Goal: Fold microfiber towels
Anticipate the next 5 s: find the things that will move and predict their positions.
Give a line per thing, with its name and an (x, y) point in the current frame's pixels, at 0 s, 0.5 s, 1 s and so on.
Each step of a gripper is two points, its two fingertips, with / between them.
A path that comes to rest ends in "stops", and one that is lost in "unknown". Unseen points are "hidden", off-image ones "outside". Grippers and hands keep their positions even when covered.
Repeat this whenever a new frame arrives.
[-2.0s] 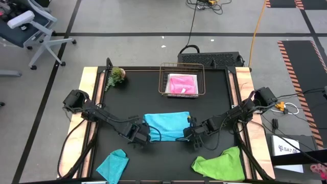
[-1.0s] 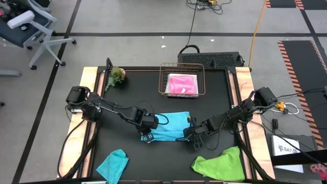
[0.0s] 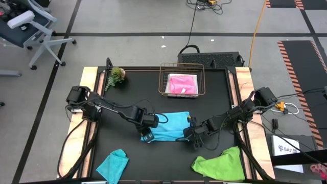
light blue microfiber towel: (167, 127) (167, 127) (167, 127) (167, 127) (167, 127) (166, 126) (165, 123) (165, 118) (165, 121) (166, 125) (168, 129)
left gripper: (144, 140)/(148, 136) (144, 140)/(147, 137) (144, 140)/(147, 138) (145, 139)/(146, 138) (144, 136)/(145, 135) (143, 124)/(144, 123) (143, 107)/(144, 106) (143, 95)/(144, 94) (142, 101)/(143, 100) (144, 121)/(145, 119) (148, 138)/(149, 137)
right gripper: (185, 139)/(185, 137) (185, 139)/(185, 137) (185, 139)/(185, 137) (185, 139)/(185, 137) (185, 135)/(184, 133) (183, 126)/(183, 124) (181, 111)/(181, 110) (180, 100)/(180, 99) (182, 107)/(181, 106) (185, 123)/(185, 121) (188, 137)/(188, 135)

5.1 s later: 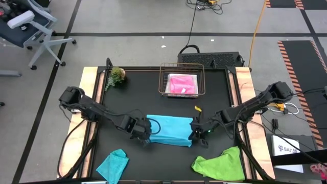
left gripper: (149, 141)/(150, 140) (149, 143)/(150, 141) (147, 144)/(151, 140) (147, 142)/(152, 138) (148, 139)/(152, 135) (149, 136)/(152, 132) (149, 134)/(152, 130) (150, 134)/(153, 131) stops
right gripper: (189, 140)/(189, 138) (190, 142)/(189, 141) (189, 143)/(188, 138) (187, 141)/(185, 136) (189, 142)/(187, 137) (191, 143)/(189, 138) (192, 144)/(190, 139) (190, 138)/(189, 134) (189, 133)/(187, 129) (188, 126)/(186, 124) (193, 123)/(191, 119)

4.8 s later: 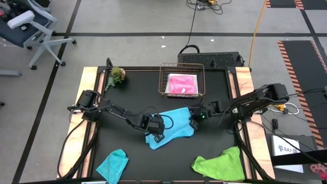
right gripper: (191, 120)/(189, 118) (197, 127)/(195, 122) (195, 130)/(193, 124) (189, 133)/(186, 129) (187, 135)/(184, 132) (191, 136)/(188, 132) (193, 138)/(190, 133) (192, 141)/(189, 135) (191, 143)/(187, 136) (189, 140)/(186, 133) (189, 140)/(186, 133)

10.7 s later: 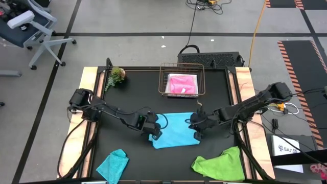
left gripper: (152, 133)/(154, 131) (151, 142)/(154, 138) (150, 151)/(154, 145) (151, 151)/(155, 145) (152, 151)/(156, 144) (153, 151)/(157, 144) (154, 149)/(156, 145) (153, 147)/(154, 145) (150, 147)/(152, 145) (148, 146)/(149, 144) (147, 144)/(149, 142)
right gripper: (191, 129)/(189, 126) (191, 126)/(188, 123) (190, 123)/(188, 120) (190, 123)/(188, 120) (190, 123)/(189, 120) (191, 123)/(189, 121) (191, 123)/(189, 121) (191, 123)/(189, 121) (191, 123)/(189, 121) (191, 124)/(189, 121) (188, 121)/(187, 118)

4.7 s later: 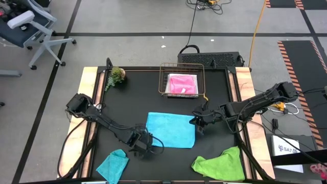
left gripper: (147, 146)/(148, 144) (147, 143)/(149, 141) (148, 139)/(149, 137) (148, 137)/(150, 135) (151, 133)/(152, 131) (151, 132)/(153, 130) (151, 134)/(152, 131) (151, 134)/(153, 132) stops
right gripper: (191, 124)/(189, 121) (187, 119)/(185, 116) (182, 114)/(181, 111) (181, 109)/(180, 107) (184, 109)/(182, 106) (186, 109)/(185, 107) (186, 107)/(185, 105) (189, 111)/(188, 109) (191, 113)/(190, 111) (193, 114)/(191, 112) (194, 116)/(193, 113)

